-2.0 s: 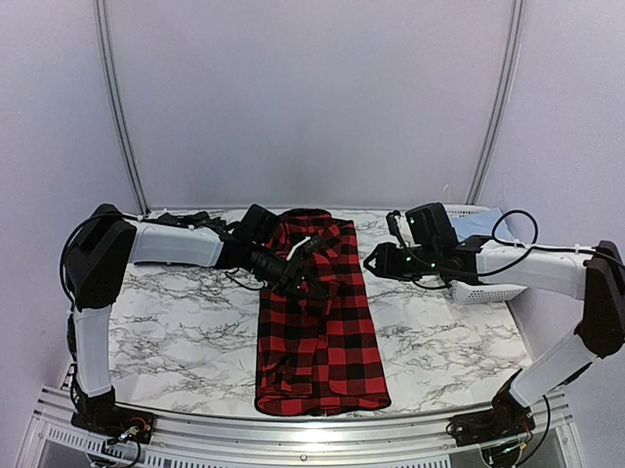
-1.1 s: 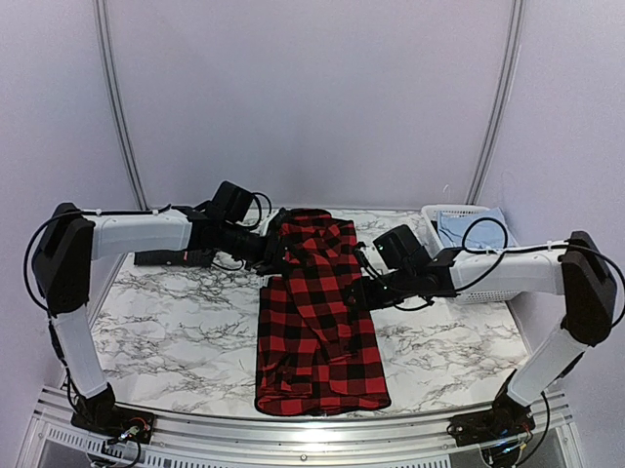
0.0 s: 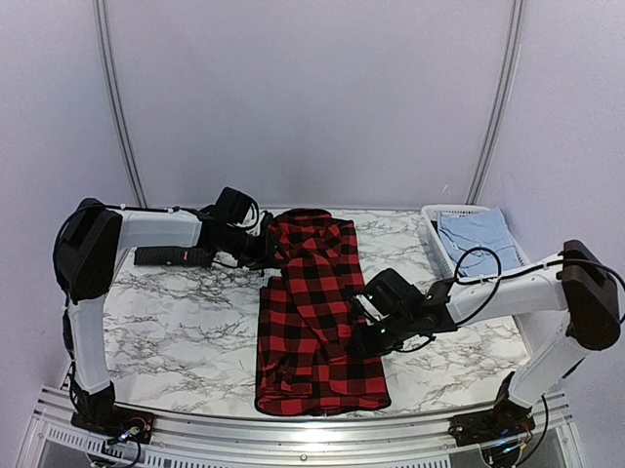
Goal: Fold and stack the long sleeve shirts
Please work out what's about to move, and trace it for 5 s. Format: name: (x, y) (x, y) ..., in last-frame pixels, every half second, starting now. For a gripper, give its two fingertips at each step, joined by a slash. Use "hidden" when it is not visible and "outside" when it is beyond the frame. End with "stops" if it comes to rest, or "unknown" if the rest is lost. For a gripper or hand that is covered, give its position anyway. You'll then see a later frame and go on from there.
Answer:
robot's left gripper: (278, 264)/(287, 260) (277, 266)/(286, 263) (276, 269)/(284, 265) (277, 268)/(285, 264) (282, 267)/(287, 265) (297, 267)/(300, 266) (294, 272)/(295, 271) (291, 267)/(292, 267) (287, 258)/(293, 256) (258, 322)/(267, 319) (249, 359)/(258, 356)
robot's right gripper: (347, 352)/(355, 351) (350, 355)/(358, 354) (348, 353)/(348, 353) (354, 364)/(354, 364) (356, 369)/(364, 367) (340, 291)/(352, 291) (318, 271)/(325, 271) (319, 273)/(324, 274) (334, 262)/(342, 263) (353, 327)/(364, 327) (370, 364)/(382, 364)

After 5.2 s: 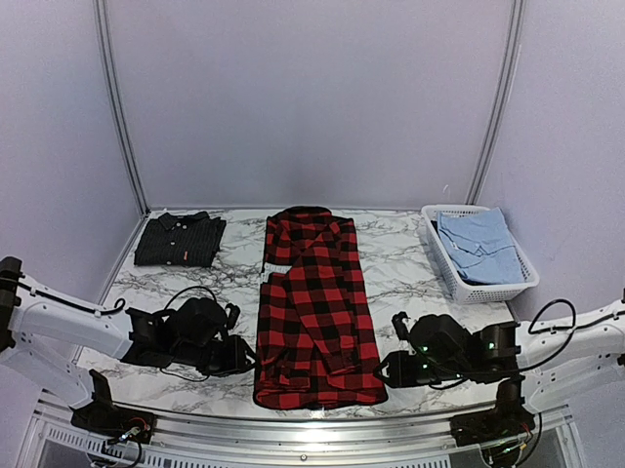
robot's left gripper: (251, 365)/(261, 362) (281, 354)/(288, 353) (286, 368)/(294, 367) (263, 362)/(272, 359) (242, 387)/(252, 384) (256, 400)/(265, 398) (264, 401)/(270, 400) (265, 400)/(269, 399) (266, 399)/(268, 399) (268, 395)/(268, 395) (269, 392)/(277, 390)
robot's right gripper: (374, 372)/(386, 372) (380, 377)/(391, 377) (382, 379)/(393, 379) (383, 385)/(396, 385) (381, 390)/(395, 389) (376, 395)/(389, 394) (377, 396)/(389, 396) (375, 394)/(392, 394) (373, 388)/(389, 389) (376, 383)/(378, 384) (364, 377)/(381, 378)

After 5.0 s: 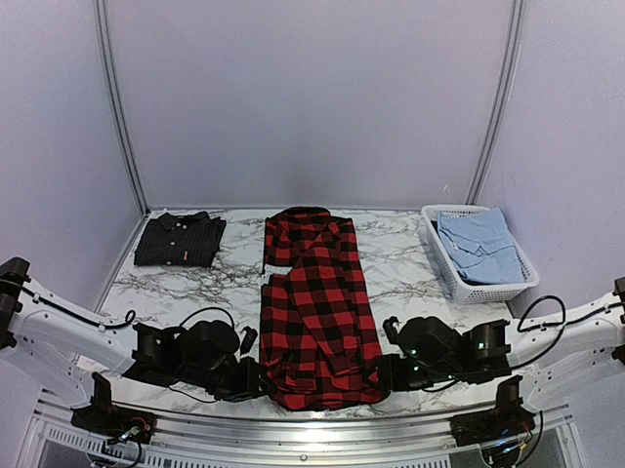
red and black plaid shirt: (316, 313) (317, 315) (317, 315) (317, 315) (317, 314) (316, 314) (316, 300) (312, 268) stops
robot's left gripper: (269, 392)/(277, 390) (254, 389)/(272, 383) (264, 378)/(279, 373) (273, 378)/(280, 376) (275, 379)/(278, 378) (277, 378)/(278, 378) (283, 334)/(284, 334) (274, 281)/(274, 280) (274, 280)/(283, 274) (263, 273)/(282, 261) (252, 290)/(267, 282)
robot's right gripper: (364, 377)/(381, 378) (374, 371)/(396, 375) (362, 362)/(385, 365) (362, 365)/(378, 367) (357, 366)/(371, 367) (361, 367)/(362, 367) (355, 326)/(355, 326) (345, 277)/(345, 277) (344, 272)/(353, 276) (350, 272)/(364, 274) (349, 292)/(361, 291)

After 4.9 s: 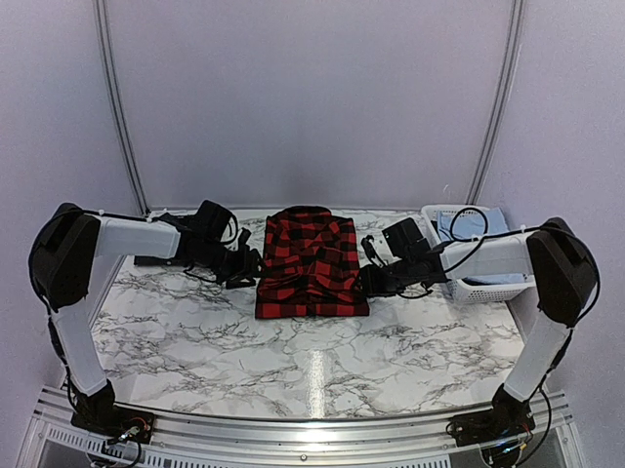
robot's left gripper: (255, 283)/(270, 275) (257, 298)/(269, 293) (264, 292)/(267, 291) (272, 273)/(272, 273) (265, 252)/(274, 245) (257, 249)/(271, 237) (247, 274)/(255, 270) (272, 286)/(274, 284) (272, 286)/(285, 281) (281, 279)/(287, 276) (291, 252)/(298, 249)
robot's right gripper: (350, 290)/(363, 289) (350, 299)/(360, 298) (353, 301)/(363, 300) (348, 275)/(348, 275) (346, 250)/(354, 251) (338, 240)/(352, 240) (315, 263)/(323, 262) (317, 261)/(327, 260) (328, 263)/(340, 262) (332, 247)/(344, 246) (336, 247)/(348, 246)

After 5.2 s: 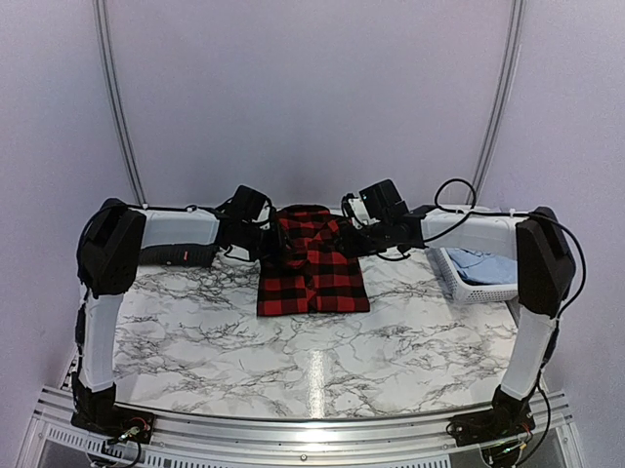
red and black plaid shirt: (311, 262) (312, 262) (312, 262) (312, 263) (312, 264) (314, 267) (317, 271) stops
robot's left gripper: (286, 255)/(295, 251) (265, 271)/(270, 269) (287, 260)/(291, 259) (298, 256)/(303, 253) (292, 243)/(303, 239) (271, 284)/(282, 280) (269, 322)/(275, 320) (256, 320)/(264, 318) (248, 325)/(258, 325) (261, 323)/(271, 324) (268, 326)/(268, 326)
robot's right gripper: (336, 248)/(348, 246) (339, 256)/(351, 254) (350, 258)/(362, 256) (348, 272)/(361, 269) (336, 310)/(349, 306) (354, 307)/(368, 304) (369, 321)/(380, 319) (375, 320)/(386, 318) (368, 325)/(378, 321) (368, 324)/(377, 320) (372, 322)/(372, 322)

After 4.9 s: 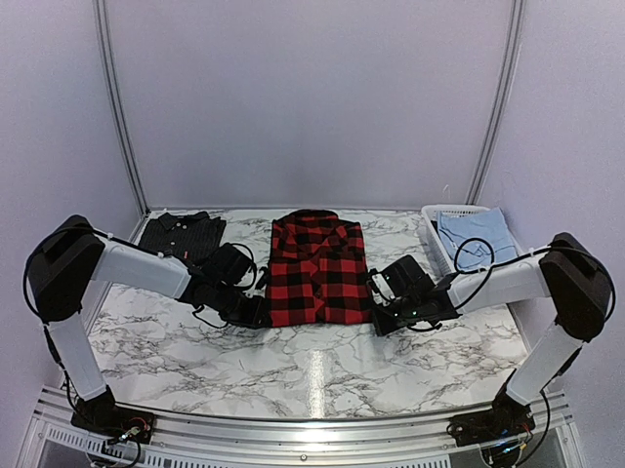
red and black plaid shirt: (318, 271) (315, 286) (311, 282) (313, 269) (318, 308) (318, 313) (319, 302) (329, 300) (340, 300) (338, 293) (335, 289)
robot's left gripper: (267, 324)/(271, 325) (262, 338)/(262, 338) (256, 320)/(256, 320) (274, 245)/(274, 245) (271, 285)/(271, 285) (264, 277)/(264, 277) (263, 271)/(267, 270) (264, 260)/(268, 259) (283, 291)/(287, 289) (289, 304)/(292, 303) (300, 303)/(304, 302)
robot's right gripper: (373, 321)/(373, 321) (372, 329)/(372, 329) (369, 312)/(369, 312) (348, 241)/(348, 241) (363, 287)/(363, 287) (373, 278)/(373, 278) (369, 269)/(369, 269) (377, 258)/(377, 258) (400, 294)/(400, 294) (390, 287)/(390, 287) (374, 262)/(374, 262)

